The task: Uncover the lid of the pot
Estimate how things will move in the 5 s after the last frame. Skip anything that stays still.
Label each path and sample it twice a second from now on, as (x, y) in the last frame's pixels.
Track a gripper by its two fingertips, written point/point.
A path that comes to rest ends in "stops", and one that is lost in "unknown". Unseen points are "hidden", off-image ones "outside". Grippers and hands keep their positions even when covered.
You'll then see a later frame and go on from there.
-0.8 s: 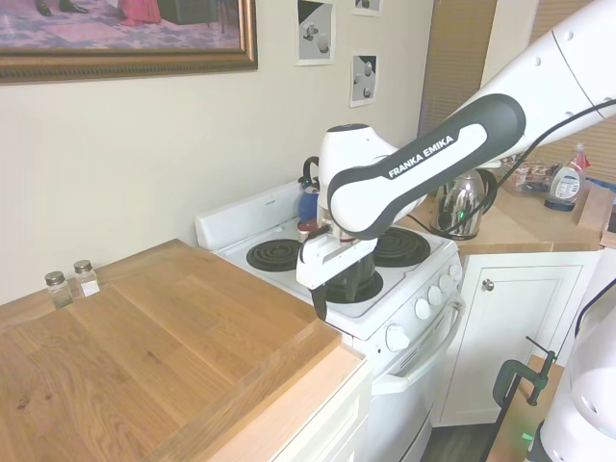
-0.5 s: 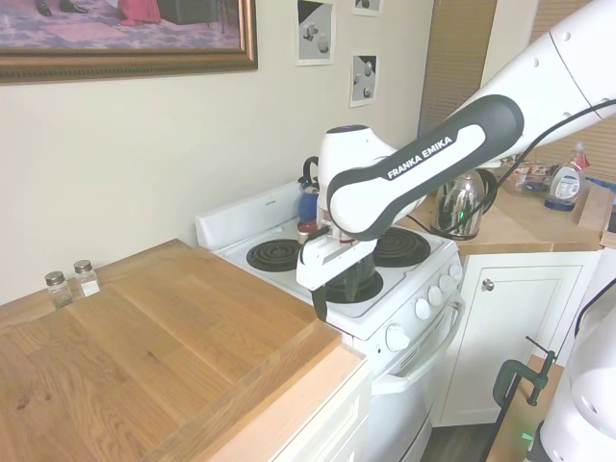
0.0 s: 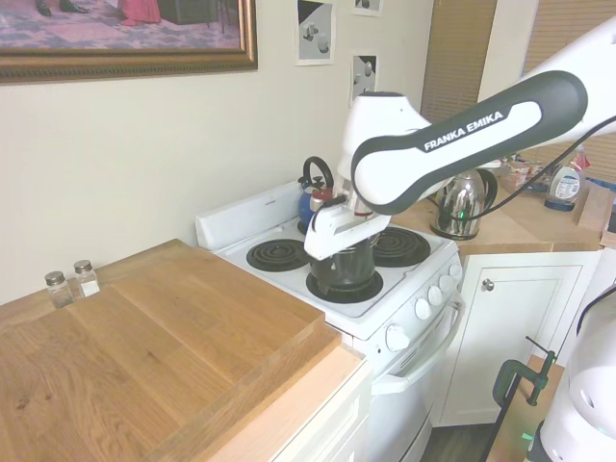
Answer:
glass pot lid: (343, 235) (343, 235) (343, 235) (343, 235) (343, 235) (342, 234) (340, 232) (340, 230) (343, 219) (319, 215) (265, 227)
robot gripper: (324, 295)/(355, 280) (326, 242)/(356, 236) (325, 204)/(360, 204) (328, 209)/(356, 209) (330, 214)/(352, 214) (333, 219)/(348, 219) (337, 221)/(343, 221) (338, 219)/(343, 219) (342, 206)/(347, 206) (315, 202)/(320, 201) (258, 215)/(263, 212)

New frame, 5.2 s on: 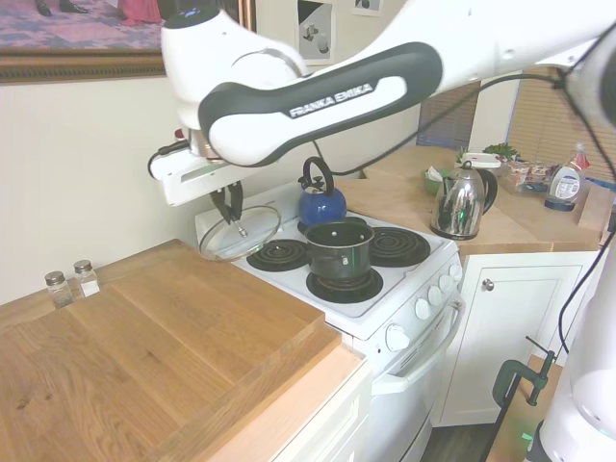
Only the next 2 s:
glass pot lid: (241, 233) (197, 260) (187, 274) (178, 288) (172, 297)
robot gripper: (232, 222)/(238, 219) (188, 249)/(194, 247) (181, 264)/(187, 261) (176, 277)/(182, 274) (173, 287)/(179, 284)

